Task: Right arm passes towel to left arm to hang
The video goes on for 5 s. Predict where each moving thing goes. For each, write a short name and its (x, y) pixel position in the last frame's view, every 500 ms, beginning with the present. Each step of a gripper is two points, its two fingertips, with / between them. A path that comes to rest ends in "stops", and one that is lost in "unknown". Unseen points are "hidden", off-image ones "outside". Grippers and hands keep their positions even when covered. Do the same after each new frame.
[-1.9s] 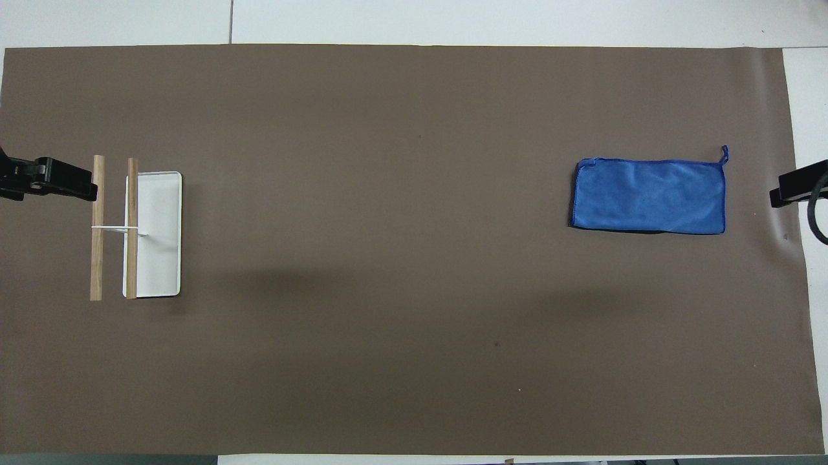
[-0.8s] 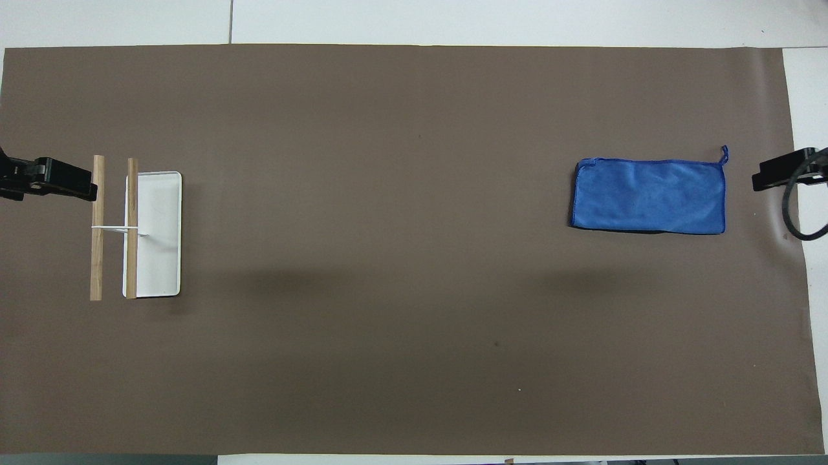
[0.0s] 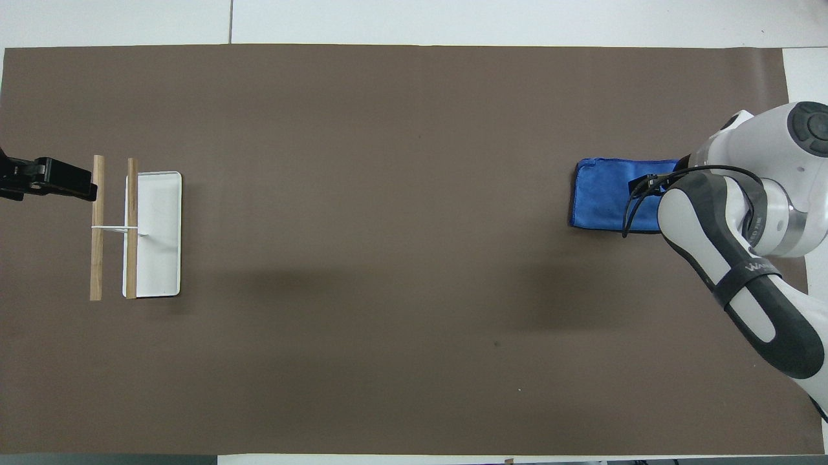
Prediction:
blue towel: (649, 195) (649, 195) (649, 195) (648, 194) (643, 190) (571, 174) (424, 165) (298, 174) (287, 185) (288, 189) (291, 191)
robot's left gripper: (91, 192)/(22, 191) (91, 192)/(22, 191) (91, 192)/(22, 191) (91, 192)/(22, 191) (91, 192)/(22, 191) (90, 192)/(22, 192) (90, 195)/(22, 200) (199, 168)/(152, 202) (252, 140)/(225, 194) (281, 135)/(261, 186) (288, 152)/(284, 163)
robot's right gripper: (681, 190)/(634, 193) (672, 193)/(627, 196) (667, 197)/(624, 200) (648, 197)/(640, 198) (657, 185)/(654, 185) (595, 166)/(592, 165) (438, 152)/(436, 149) (317, 149)/(316, 145) (301, 167)/(299, 162) stops

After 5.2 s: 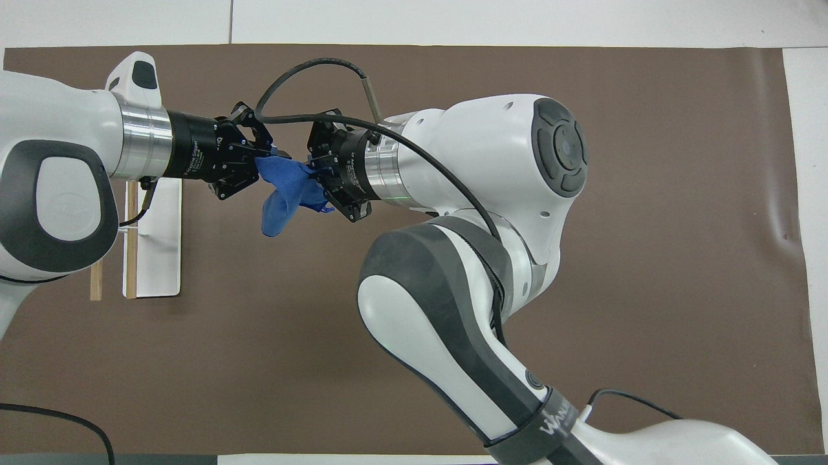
blue towel: (292, 191) (285, 186) (261, 176) (187, 183) (152, 204) (123, 206) (106, 206) (99, 207) (98, 208) (107, 209) (118, 208)
robot's left gripper: (287, 157)/(286, 158) (279, 148)/(278, 149) (232, 143)/(232, 144) (155, 155)/(154, 156) (99, 176)/(100, 177) (52, 195)/(53, 196) (23, 192)/(24, 193) (10, 197)/(10, 198) (11, 204)/(12, 205) (24, 211)/(27, 214) outside/(18, 225)
robot's right gripper: (306, 172)/(305, 167) (324, 180)/(311, 151) (487, 169)/(435, 141) (691, 153)/(629, 141) (811, 185)/(738, 180) (794, 200)/(722, 198) (794, 205)/(722, 203) (806, 208)/(736, 203) (804, 208)/(734, 203) (809, 209)/(738, 204) (811, 210)/(740, 204)

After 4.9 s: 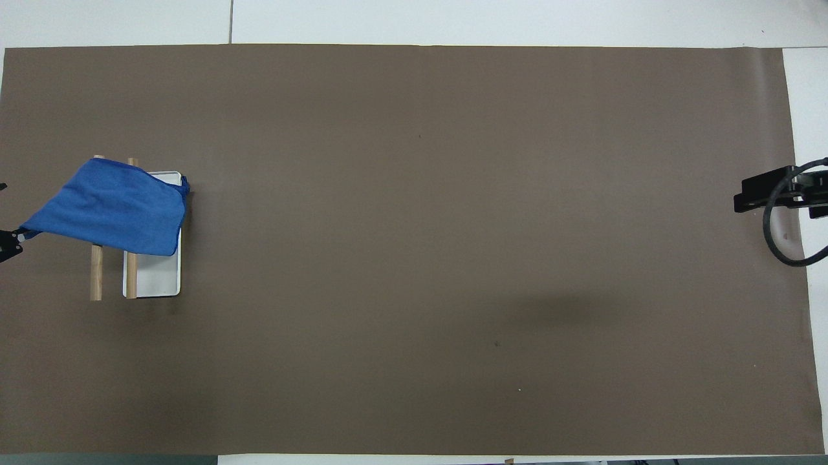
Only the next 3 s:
blue towel: (114, 208) (135, 208) stops
robot's left gripper: outside/(26, 225) outside (24, 148)/outside (91, 152)/(31, 169) (117, 164)/(53, 172) (105, 184)/(40, 192) (100, 188)/(34, 196)

